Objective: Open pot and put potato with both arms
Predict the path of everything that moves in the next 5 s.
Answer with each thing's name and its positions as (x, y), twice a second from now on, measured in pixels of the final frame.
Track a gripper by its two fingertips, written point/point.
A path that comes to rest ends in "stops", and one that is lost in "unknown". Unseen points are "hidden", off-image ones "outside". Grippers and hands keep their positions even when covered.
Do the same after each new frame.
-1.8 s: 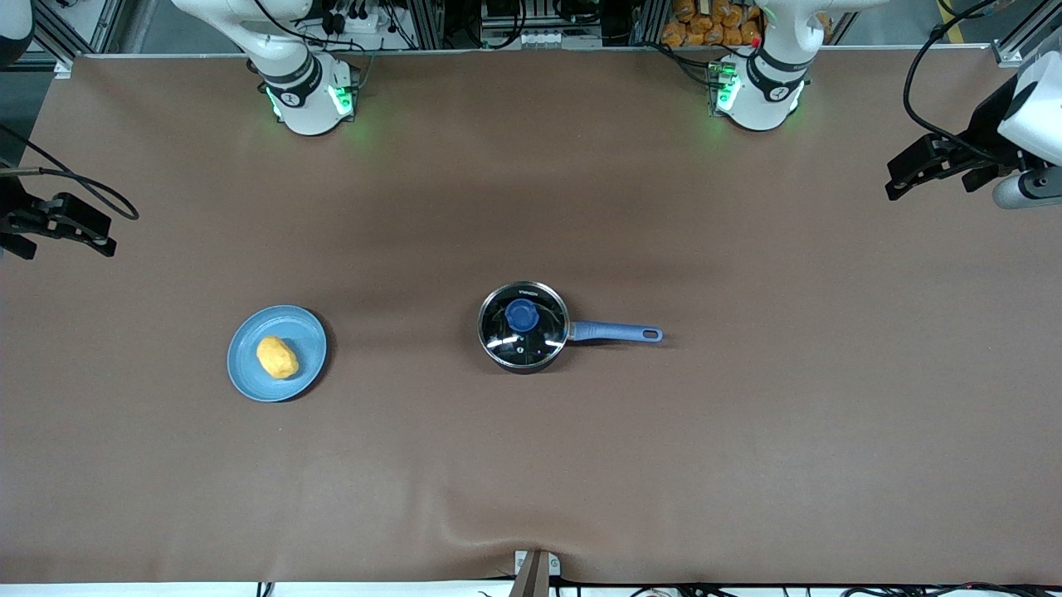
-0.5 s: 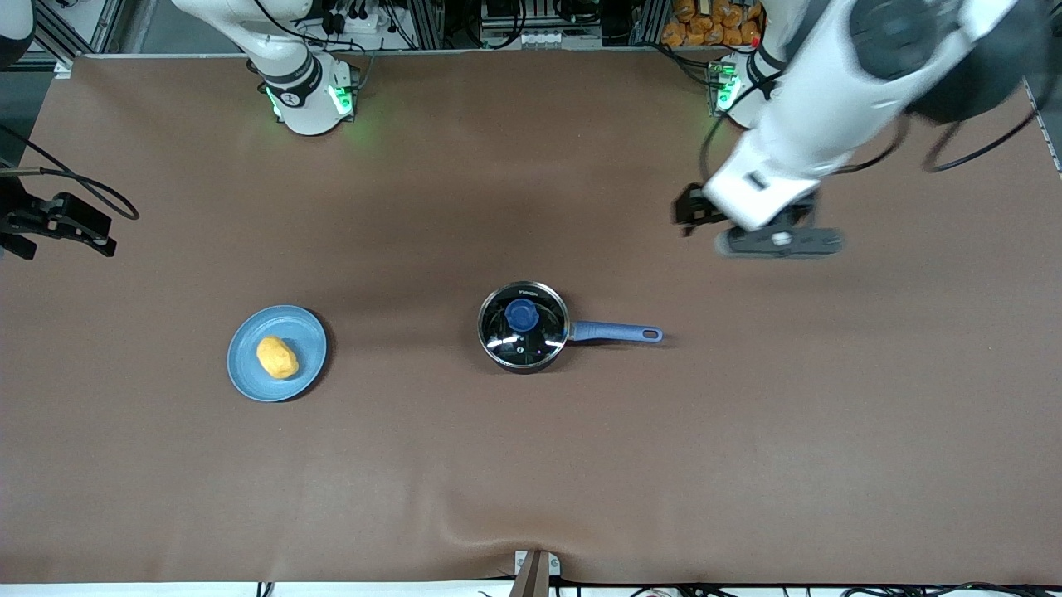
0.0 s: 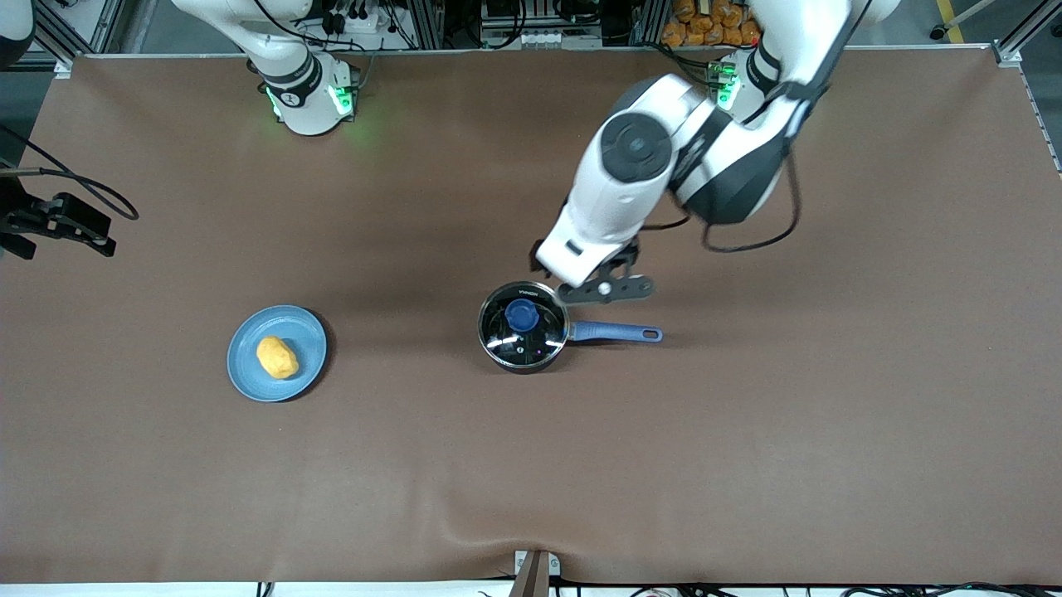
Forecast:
glass lid with blue knob: (523, 323) (523, 323) (523, 323) (523, 323) (523, 323) (533, 327) (553, 333) (621, 340) (744, 346) (797, 357) (792, 354)
robot's left gripper: (548, 272)/(603, 268) (512, 304)/(561, 296) (498, 320)/(546, 311) (501, 325)/(544, 311) (501, 328)/(541, 314) (507, 328)/(534, 318) (511, 328)/(541, 320) (604, 335)/(639, 331) (750, 348)/(786, 351) (786, 356)/(819, 360) (782, 353)/(812, 357)
robot's right gripper: (37, 253)/(110, 250) (37, 253)/(110, 250) (36, 253)/(110, 250) (36, 253)/(110, 250) (34, 254)/(108, 252) (27, 258)/(100, 257) (25, 261)/(99, 260) (65, 273)/(135, 267) (179, 314)/(235, 301) (229, 352)/(275, 335) (254, 363)/(295, 344)

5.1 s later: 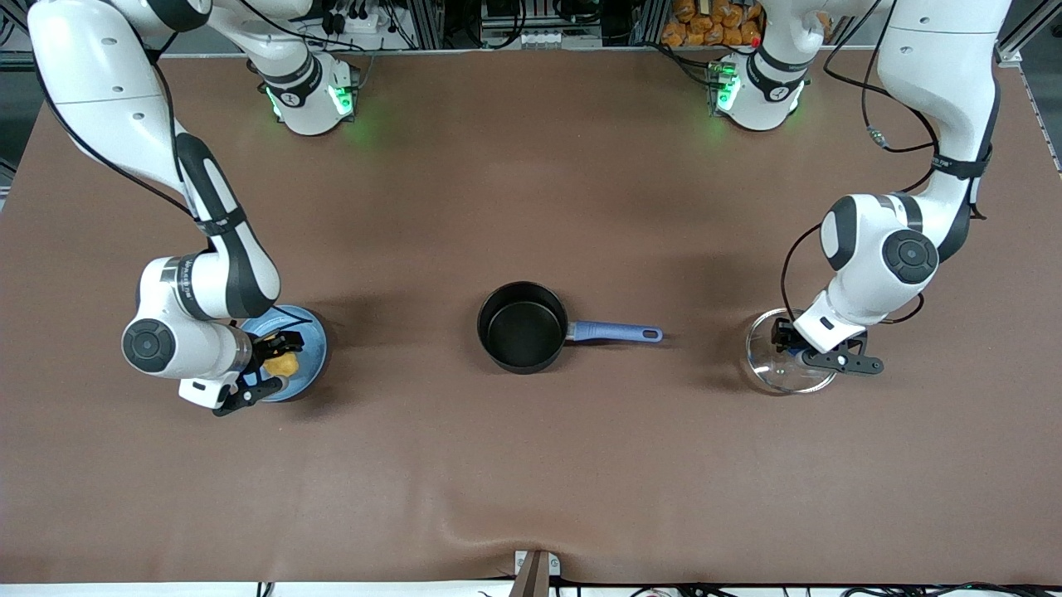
yellow potato: (277, 357) (282, 357) (294, 358) (343, 350) (446, 321) hidden hidden hidden (529, 333) stops
robot's left gripper: (780, 349)/(810, 353) (782, 339)/(810, 342) (777, 338)/(804, 341) (765, 337)/(802, 340) (768, 345)/(812, 347) (786, 333)/(835, 334) (820, 305)/(878, 306) (866, 295)/(932, 294) (882, 273)/(953, 272) (910, 222)/(986, 221) (921, 198)/(994, 196)
robot's right gripper: (255, 365)/(295, 347) (267, 364)/(293, 352) (266, 370)/(292, 357) (325, 355)/(354, 348) (433, 320)/(463, 317) (497, 310)/(526, 309) (510, 321)/(538, 321) (513, 325)/(540, 326) (507, 327)/(546, 328) (494, 323)/(541, 324) (395, 304)/(450, 312)

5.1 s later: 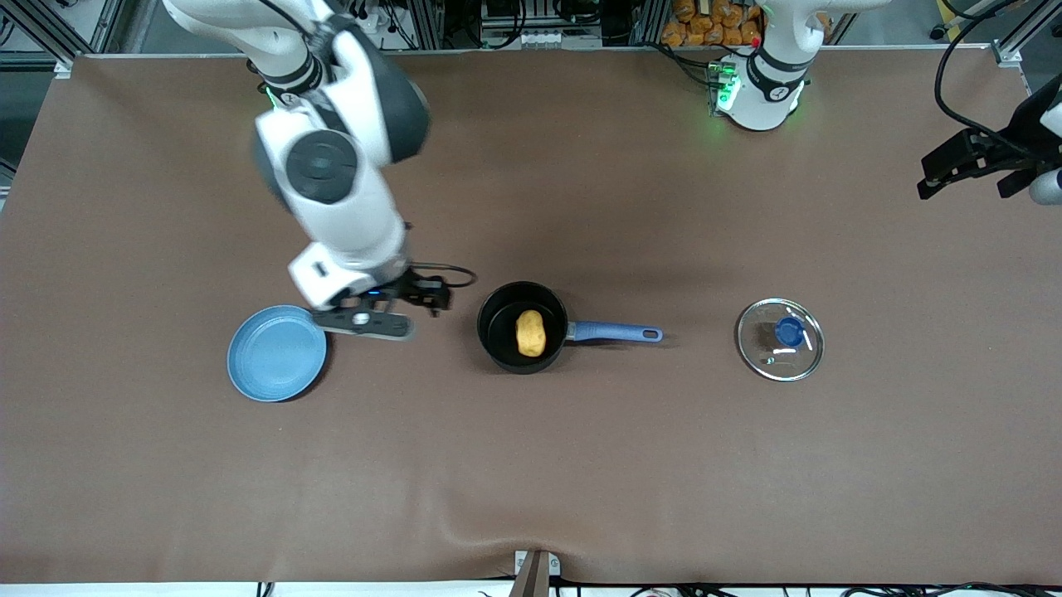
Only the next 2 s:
robot's left gripper: (922, 195)/(995, 193) (900, 175)/(974, 176) (889, 166)/(964, 168) stops
robot's right gripper: (378, 304)/(434, 311) (210, 283)/(274, 284) (105, 219)/(175, 220) (48, 204)/(120, 201) (38, 200)/(108, 197)

